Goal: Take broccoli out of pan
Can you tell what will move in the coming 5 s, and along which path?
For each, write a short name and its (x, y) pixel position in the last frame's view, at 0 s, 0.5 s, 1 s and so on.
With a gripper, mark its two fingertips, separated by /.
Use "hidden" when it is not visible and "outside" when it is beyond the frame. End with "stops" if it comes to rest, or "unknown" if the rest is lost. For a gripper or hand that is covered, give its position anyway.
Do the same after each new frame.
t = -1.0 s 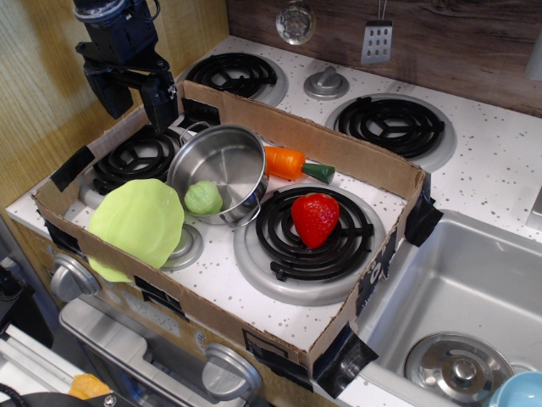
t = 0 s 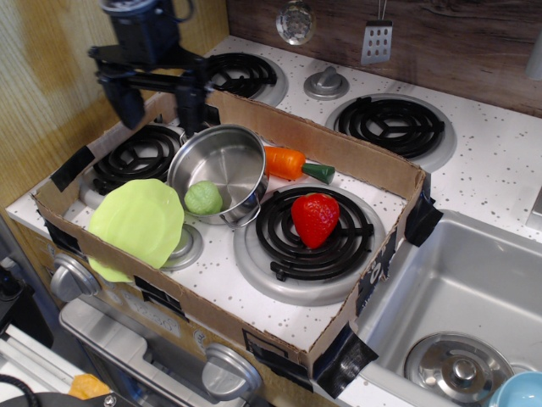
green toy broccoli: (203, 198) (203, 198) (203, 198) (204, 201) (208, 204) (209, 189) (225, 165) (179, 133) (129, 135) (102, 173) (76, 211)
black robot gripper: (132, 126)/(191, 133) (167, 167)/(225, 173) (186, 192)/(243, 198) (185, 199)/(241, 202) (188, 207)/(234, 208) (187, 190)/(229, 191) (202, 168)/(244, 165) (159, 133)/(199, 136) (111, 130)/(150, 140) (79, 167)/(121, 175) (47, 203)/(92, 210)

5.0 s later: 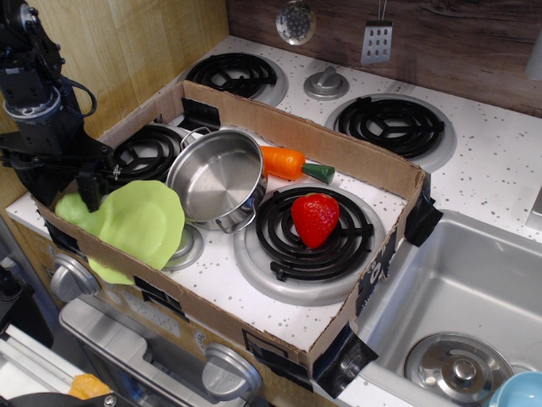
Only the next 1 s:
black robot gripper: (47, 203)/(92, 210) (37, 183)/(93, 195) (56, 125)/(115, 137)

